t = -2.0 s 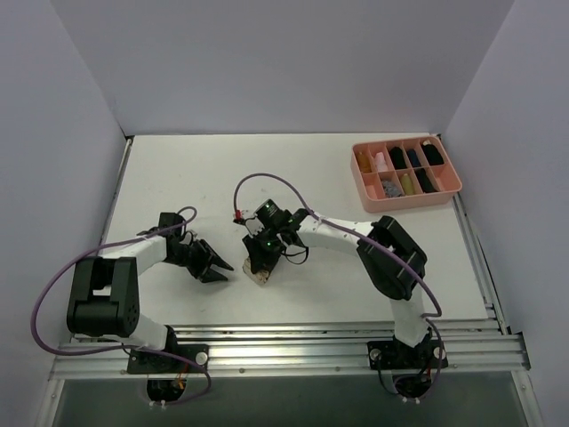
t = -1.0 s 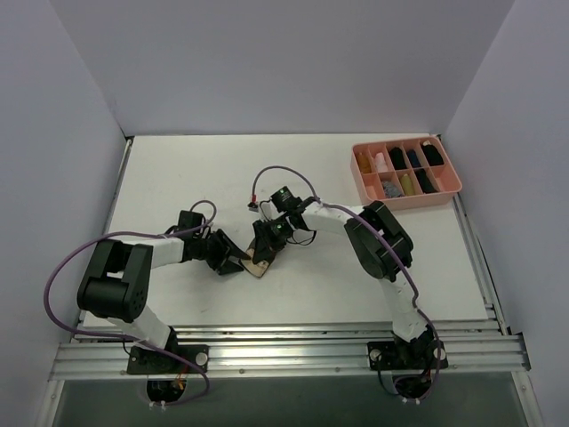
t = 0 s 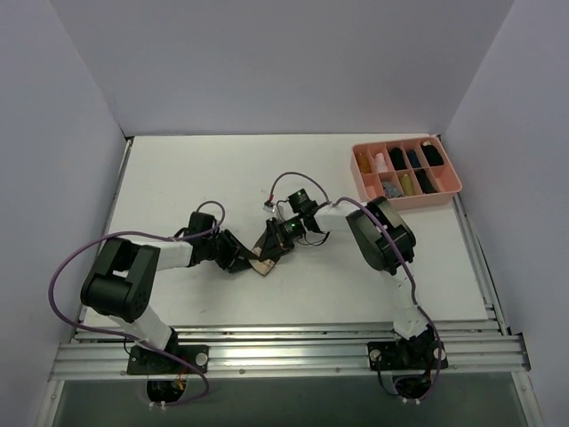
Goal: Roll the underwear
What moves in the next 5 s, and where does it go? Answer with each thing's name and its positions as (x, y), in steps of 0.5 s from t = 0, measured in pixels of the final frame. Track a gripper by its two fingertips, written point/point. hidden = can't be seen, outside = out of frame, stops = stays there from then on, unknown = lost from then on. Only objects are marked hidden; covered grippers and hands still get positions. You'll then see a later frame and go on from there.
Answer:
dark olive underwear with beige waistband: (275, 250) (276, 250) (277, 250) (277, 250) (277, 250) (273, 257) (272, 259) (272, 259) (272, 260) (268, 263) (263, 265)
robot's left gripper: (252, 265)/(257, 258) (252, 264)/(260, 253) (255, 263)/(262, 252) (257, 262)/(260, 256) (257, 260)/(258, 258) (251, 267)/(252, 266) (247, 271)/(249, 270) (246, 273)/(248, 271) (246, 274)/(247, 273) (242, 274)/(244, 272) (225, 271)/(234, 261)
robot's right gripper: (261, 260)/(263, 260) (265, 262)/(266, 262) (264, 261)/(266, 262) (264, 259)/(265, 260) (266, 254)/(271, 256) (254, 253)/(266, 245) (244, 269)/(254, 258) (242, 281)/(251, 269) (246, 284)/(253, 274) (248, 279)/(251, 275) (251, 274)/(255, 272)

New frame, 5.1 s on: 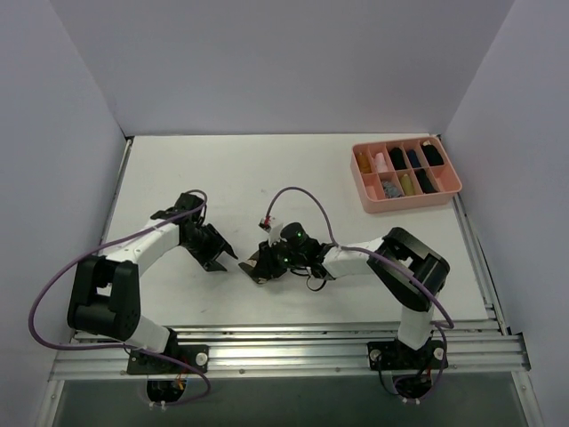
dark olive underwear with beige waistband: (263, 264) (273, 264) (276, 263) (276, 263) (278, 264) (277, 269) (273, 276) (273, 276) (274, 277) (275, 277) (282, 274)
robot's left gripper: (227, 269)/(236, 258) (239, 264)/(248, 253) (244, 264)/(254, 253) (250, 270)/(263, 257) (262, 268)/(263, 267) (257, 274)/(257, 274) (251, 279)/(251, 279) (251, 279)/(251, 279) (251, 282)/(251, 282) (229, 277)/(239, 270) (239, 283)/(250, 274)
robot's right gripper: (254, 274)/(257, 272) (265, 274)/(268, 273) (269, 273)/(272, 272) (269, 273)/(271, 272) (269, 273)/(272, 272) (274, 270)/(282, 266) (259, 281)/(269, 270) (249, 289)/(260, 275) (253, 290)/(256, 286) (260, 287)/(263, 285) (278, 284)/(281, 283)

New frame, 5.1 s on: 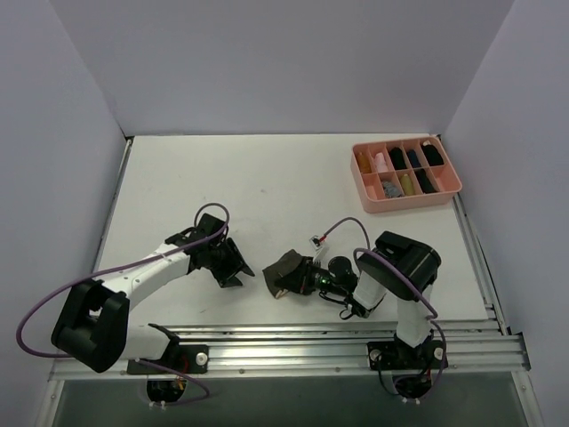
dark olive underwear with beige waistband: (284, 274) (287, 274) (287, 274) (287, 274) (287, 274) (287, 276) (286, 280) (284, 283) (283, 284) (272, 290) (271, 287)
robot's left gripper: (242, 283)/(253, 274) (259, 283)/(269, 275) (262, 283)/(274, 274) (262, 281)/(277, 270) (268, 278)/(282, 267) (272, 278)/(278, 274) (271, 281)/(278, 278) (268, 285)/(276, 282) (266, 287)/(274, 285) (250, 292)/(259, 285) (234, 287)/(248, 275)
robot's right gripper: (279, 284)/(281, 284) (282, 285)/(283, 285) (282, 285)/(284, 285) (282, 285)/(284, 286) (282, 285)/(284, 286) (282, 283)/(285, 284) (291, 268)/(306, 264) (270, 294)/(287, 282) (263, 299)/(278, 287) (260, 298)/(266, 295) (263, 295)/(267, 293)

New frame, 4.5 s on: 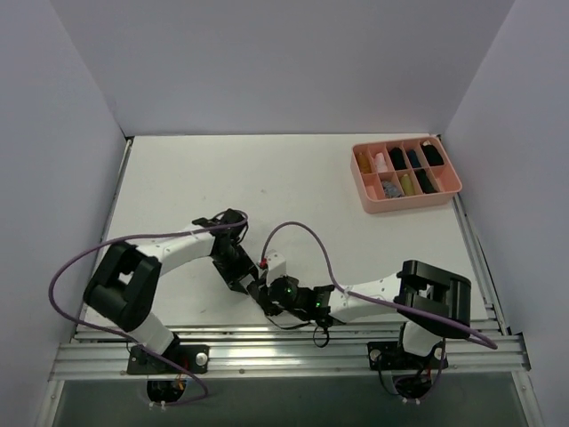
robot's left gripper: (247, 292)/(258, 284) (234, 289)/(248, 276) (249, 289)/(264, 277) (261, 288)/(265, 285) (269, 288)/(273, 286) (270, 292)/(275, 290) (265, 295)/(270, 294) (247, 297)/(254, 291) (232, 300)/(248, 288) (238, 295)/(254, 283) (243, 297)/(258, 285)
robot's right gripper: (260, 299)/(266, 295) (263, 295)/(267, 293) (263, 295)/(266, 293) (263, 295)/(266, 293) (270, 282)/(284, 277) (267, 293)/(283, 283) (262, 306)/(275, 296) (261, 302)/(267, 298) (259, 296)/(264, 293) stops

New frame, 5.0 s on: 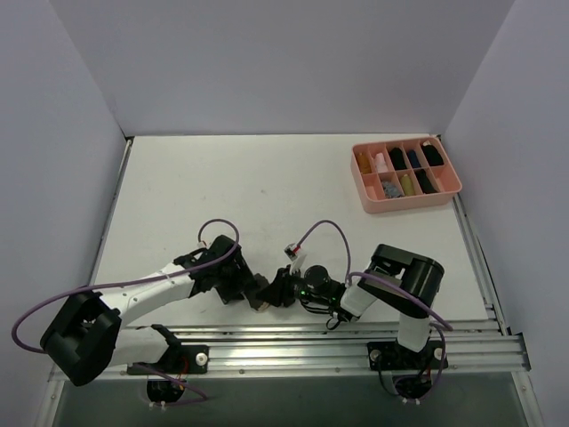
dark olive underwear with beige waistband: (260, 293) (266, 290) (269, 290) (269, 292) (259, 291) (252, 289) (249, 289) (253, 290) (257, 290) stops
robot's left gripper: (244, 297)/(259, 285) (258, 290)/(265, 285) (263, 289)/(271, 285) (264, 290)/(271, 286) (259, 293)/(267, 288) (235, 294)/(248, 282) (234, 296)/(247, 285) (242, 296)/(252, 287) (248, 295)/(255, 288) stops
robot's right gripper: (259, 296)/(263, 294) (268, 292)/(279, 287) (261, 294)/(278, 282) (260, 302)/(276, 287) (264, 296)/(268, 293) (253, 292)/(258, 289) (248, 293)/(253, 291) (253, 294)/(262, 291) (261, 295)/(272, 291) (268, 287)/(281, 283) (262, 288)/(273, 289)

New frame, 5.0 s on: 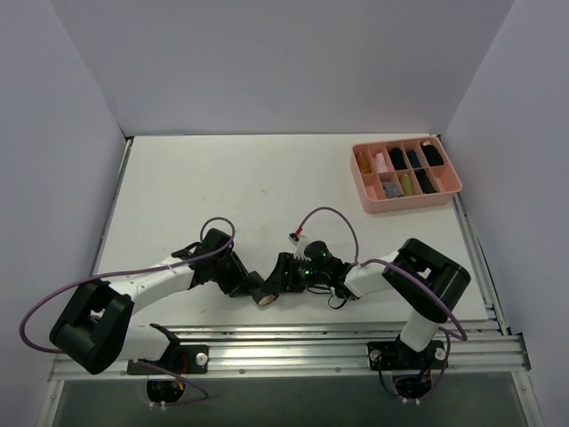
dark olive underwear with beige waistband: (260, 289) (257, 290) (257, 294) (263, 290) (280, 258) (352, 179) (371, 176) (371, 185) (370, 187) (371, 189) hidden
robot's left gripper: (251, 293)/(257, 287) (250, 292)/(256, 287) (238, 297)/(252, 287) (220, 287)/(233, 274) (221, 285)/(234, 273) (229, 282)/(242, 271) (230, 293)/(242, 281) (232, 290)/(243, 279) (232, 291)/(243, 279) (236, 269)/(247, 257) (237, 215)/(254, 201)
robot's right gripper: (262, 288)/(273, 289) (263, 295)/(265, 295) (263, 299)/(265, 299) (268, 295)/(272, 294) (283, 261)/(287, 260) (369, 158)/(374, 158) (376, 180)/(380, 179) (372, 197)/(377, 196) (368, 192)/(376, 191) (370, 171)/(378, 171) (313, 188)/(346, 190)

